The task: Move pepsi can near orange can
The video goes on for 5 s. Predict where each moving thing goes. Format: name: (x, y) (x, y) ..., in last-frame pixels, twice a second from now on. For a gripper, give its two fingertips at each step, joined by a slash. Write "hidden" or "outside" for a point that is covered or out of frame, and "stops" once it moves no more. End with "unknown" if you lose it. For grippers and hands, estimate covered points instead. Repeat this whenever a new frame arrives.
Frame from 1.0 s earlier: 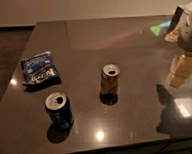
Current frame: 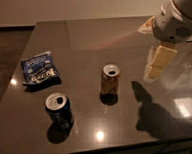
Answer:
blue pepsi can: (59, 111) (59, 111) (59, 111) (59, 111) (59, 111) (59, 111) (59, 111) (59, 111) (59, 112) (66, 98) (72, 90)
robot gripper: (148, 81)/(139, 31) (128, 88)/(113, 38) (106, 100)/(88, 49) (93, 115)/(73, 64) (85, 128)/(63, 76) (81, 134)/(57, 81) (77, 136)/(52, 81) (68, 129)/(51, 91) (61, 121)/(54, 101) (68, 106)/(61, 88) (74, 97)/(67, 79)

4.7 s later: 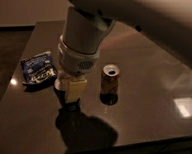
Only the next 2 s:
blue pepsi can: (68, 94) (74, 88) (81, 83) (83, 80) (86, 77)
robot gripper: (70, 102)/(63, 83) (77, 95)/(70, 77) (83, 88)/(77, 72) (85, 85)/(79, 69) (88, 82)/(83, 66)

